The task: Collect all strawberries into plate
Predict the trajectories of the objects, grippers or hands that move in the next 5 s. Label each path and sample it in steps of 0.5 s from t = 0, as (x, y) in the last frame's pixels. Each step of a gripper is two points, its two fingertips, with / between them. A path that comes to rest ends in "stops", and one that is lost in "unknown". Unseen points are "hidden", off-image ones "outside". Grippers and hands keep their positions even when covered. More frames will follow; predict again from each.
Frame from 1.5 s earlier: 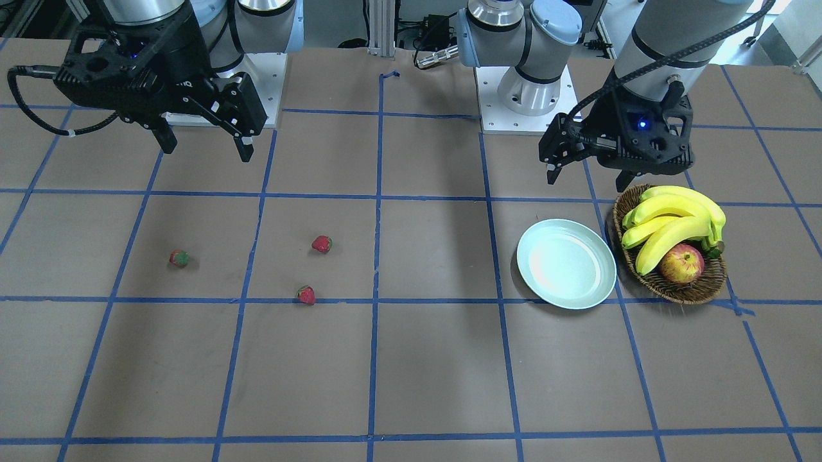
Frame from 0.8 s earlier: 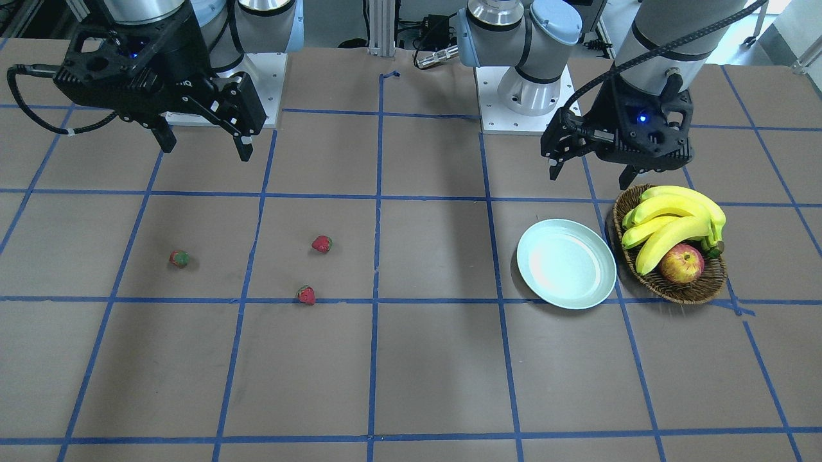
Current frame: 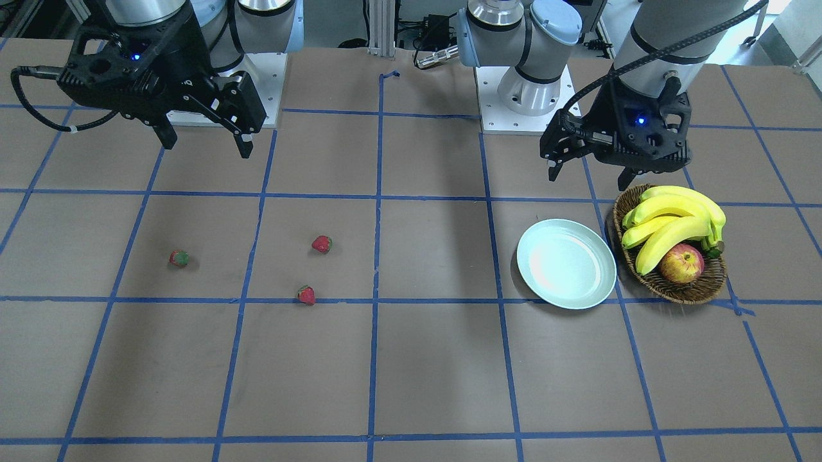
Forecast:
red strawberry: (321, 244) (321, 244) (321, 244) (321, 244) (321, 244) hidden hidden hidden (394, 242) (428, 258) (435, 273)
robot's right gripper: (245, 153)/(176, 145) (264, 148)/(196, 141) (300, 171)/(244, 164) (344, 218)/(298, 210) (342, 232)/(302, 225) (341, 242)/(305, 235) (337, 245)/(313, 240) (347, 250)/(332, 246) (412, 241)/(397, 238) (442, 250)/(414, 245) (410, 269)/(366, 261)

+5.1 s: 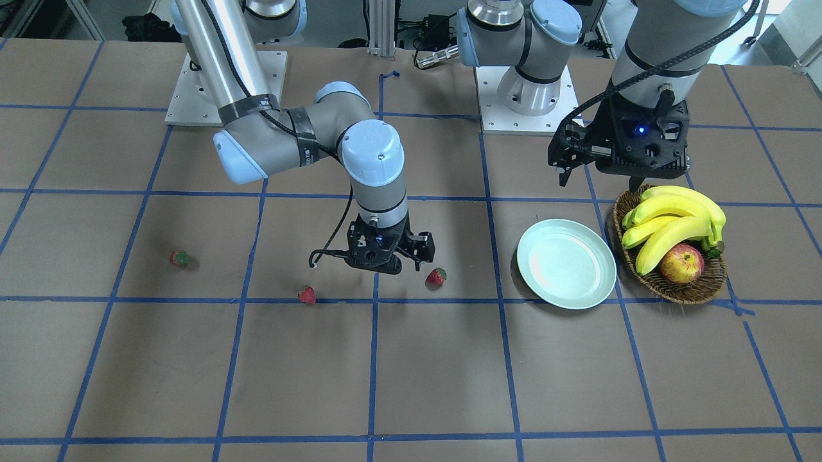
red strawberry: (306, 295) (306, 295) (306, 295) (317, 291) (340, 283) (364, 274) (383, 269) (399, 269) (411, 271) stops
robot's right gripper: (390, 278)/(345, 269) (321, 297)/(278, 286) (315, 294)/(283, 286) (318, 296)/(293, 289) (314, 297)/(298, 293) (343, 289)/(328, 285) (406, 259)/(391, 257) (418, 253)/(403, 251) (412, 254)/(369, 250) (318, 266)/(270, 259) (231, 266)/(183, 261)

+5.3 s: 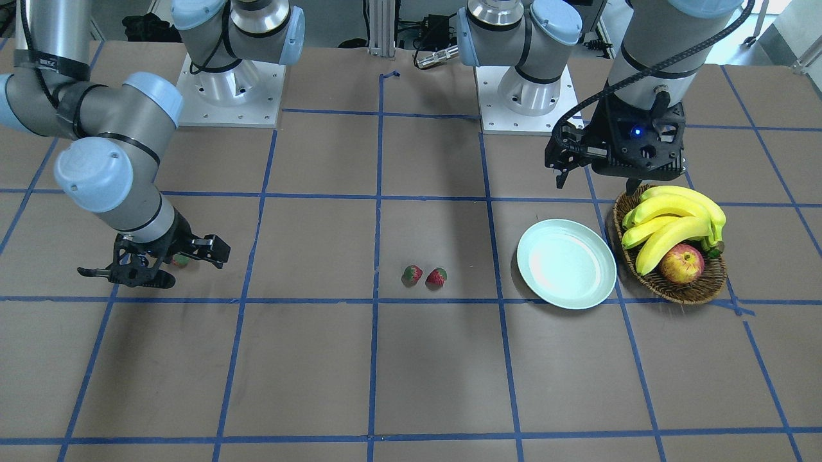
strawberry with green leafy top: (179, 259) (179, 259) (179, 259) (179, 259) hidden hidden hidden (398, 236) (403, 236) (414, 235) (425, 234)
robot's right gripper: (208, 262)/(162, 257) (210, 259)/(170, 253) (205, 262)/(168, 257) (199, 262)/(163, 256) (188, 262)/(170, 259) (204, 266)/(186, 264) (314, 256)/(296, 256) (410, 237)/(393, 237) (434, 236)/(418, 236) (442, 234)/(407, 235) (409, 225)/(363, 224)

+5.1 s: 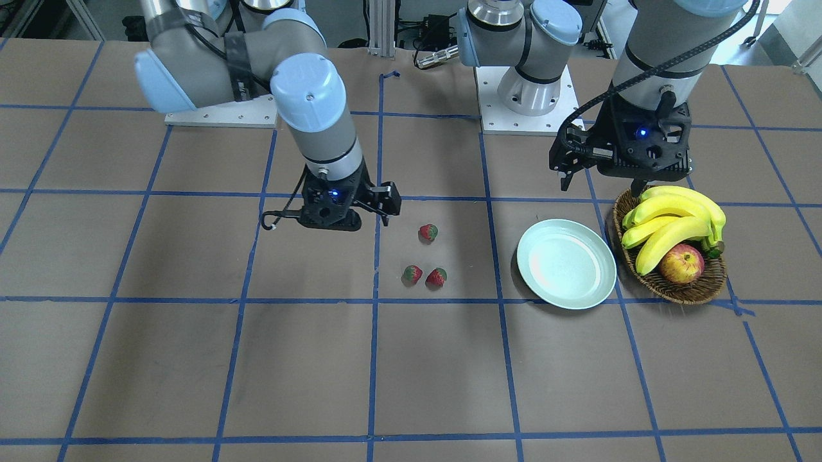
robot's left gripper: (630, 192)/(566, 187) (628, 193)/(564, 188) (621, 187)/(556, 180) (610, 175)/(546, 166) stops
robot's right gripper: (384, 221)/(336, 218) (294, 200)/(236, 190) (239, 188)/(172, 174) (224, 188)/(154, 174) (221, 192)/(151, 178) (225, 200)/(155, 186) (226, 205)/(157, 192) (229, 210)/(162, 197) (229, 207)/(161, 194) (224, 199)/(154, 186) (226, 172)/(154, 160)

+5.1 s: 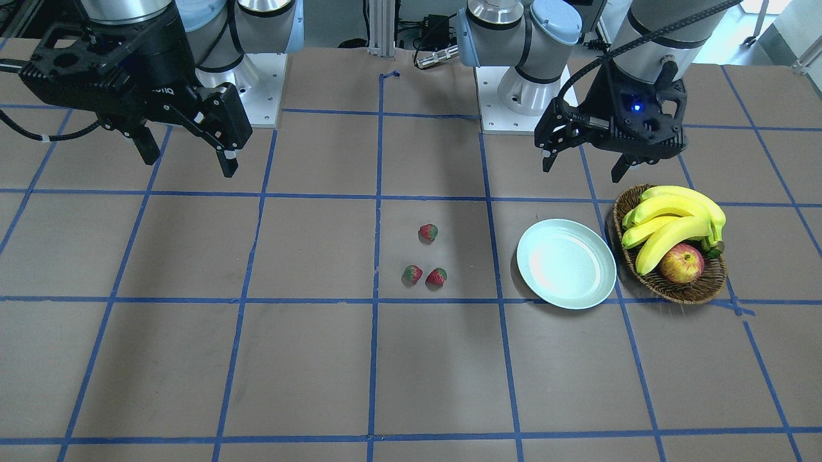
red strawberry: (437, 277) (437, 277) (437, 277) (437, 277) (437, 277) (437, 277) (437, 277) (437, 277) (437, 277) (493, 282) (554, 286)
robot's left gripper: (611, 178)/(548, 169) (610, 178)/(548, 170) (610, 179)/(548, 170) (608, 183)/(546, 174) (571, 239)/(515, 228) (510, 260)/(462, 247) (477, 274)/(433, 265) (464, 281)/(422, 273) (452, 282)/(426, 276) (453, 292)/(437, 288) (537, 305)/(520, 300)
robot's right gripper: (229, 173)/(157, 161) (230, 182)/(155, 177) (221, 185)/(145, 184) (215, 174)/(138, 173) (218, 162)/(141, 161) (222, 164)/(147, 163) (228, 171)/(154, 170) stops

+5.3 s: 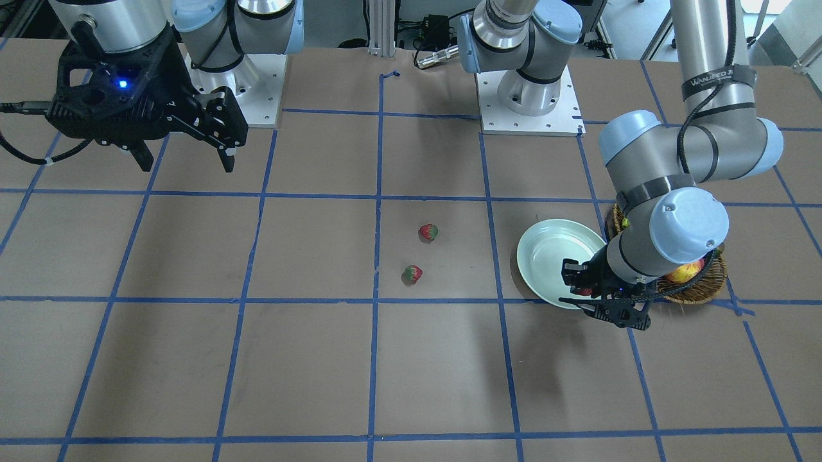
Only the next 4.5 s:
red strawberry: (587, 289) hidden hidden hidden hidden hidden (574, 271) stops
robot's left gripper: (587, 294)/(570, 290) (591, 271)/(576, 267) (603, 270)/(568, 263) (573, 284)/(526, 266) (489, 289)/(443, 274) (444, 288)/(401, 273) (435, 287)/(397, 273) (423, 284)/(406, 278) (425, 291)/(411, 286) (521, 307)/(505, 304)

